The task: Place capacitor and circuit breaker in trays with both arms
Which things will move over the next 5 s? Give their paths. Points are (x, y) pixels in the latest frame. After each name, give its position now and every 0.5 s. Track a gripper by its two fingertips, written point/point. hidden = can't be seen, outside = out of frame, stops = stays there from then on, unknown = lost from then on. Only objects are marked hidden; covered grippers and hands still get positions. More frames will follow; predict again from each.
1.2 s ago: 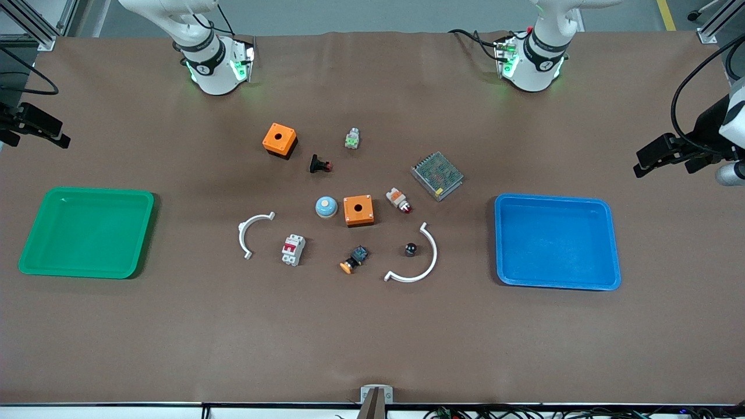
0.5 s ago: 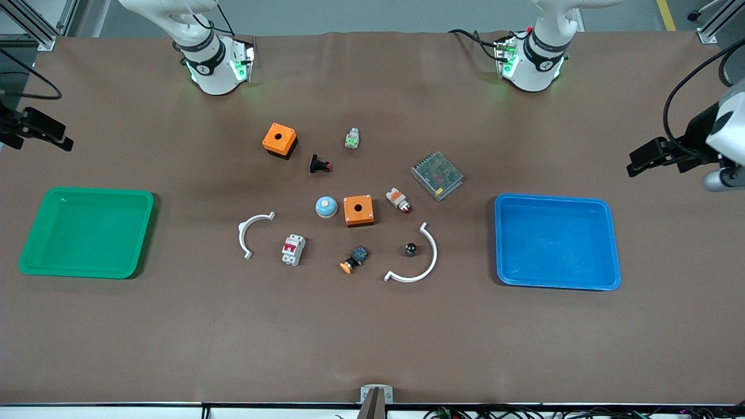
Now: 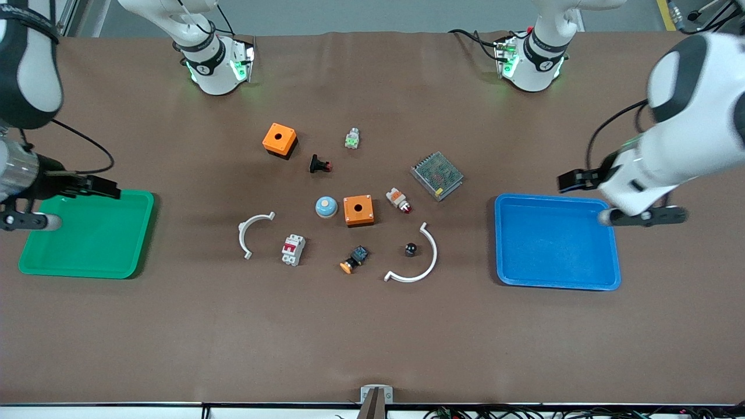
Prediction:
white and red circuit breaker: (293, 249) (293, 249) (293, 249) (293, 249) (293, 249) (250, 247) (176, 243) (101, 239) (83, 237) stops
robot's left gripper: (562, 189)/(604, 188) (475, 213)/(512, 210) (416, 235)/(447, 229) (396, 245)/(426, 237) (395, 252)/(424, 244) (403, 253)/(417, 249) (405, 254)/(416, 251) (425, 256)/(437, 252) (501, 251)/(513, 247) (542, 249)/(554, 246) (546, 251)/(557, 249)
robot's right gripper: (77, 193)/(118, 195) (196, 210)/(230, 218) (259, 228)/(289, 239) (275, 239)/(303, 251) (282, 245)/(304, 254) (282, 249)/(294, 254) (171, 253)/(184, 257) (89, 238)/(102, 240) (72, 230)/(85, 231) (77, 232)/(91, 233) (62, 230)/(91, 232)

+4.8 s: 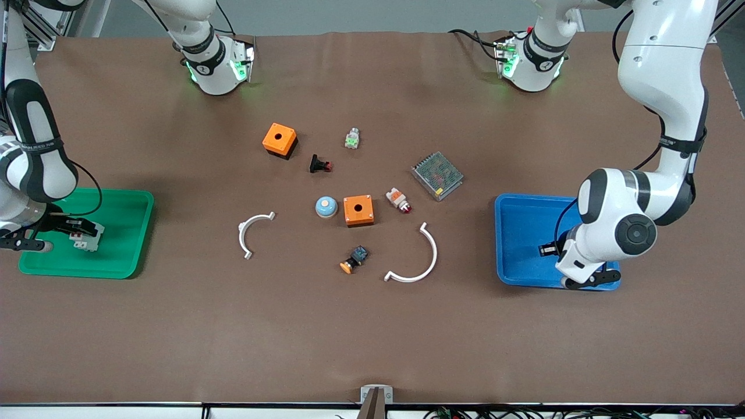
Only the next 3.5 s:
robot's left gripper: (546, 251)/(557, 249) (544, 252)/(555, 250) (542, 251)/(563, 247) (569, 221)/(605, 215) (596, 176)/(637, 171) (626, 152)/(673, 149) (642, 163)/(692, 161) (643, 167)/(692, 165)
robot's right gripper: (71, 231)/(93, 233) (49, 233)/(82, 234) (92, 230)/(127, 231) (76, 200)/(116, 199) (65, 188)/(107, 187) (49, 186)/(93, 185) (45, 167)/(89, 166) (25, 144)/(70, 144)

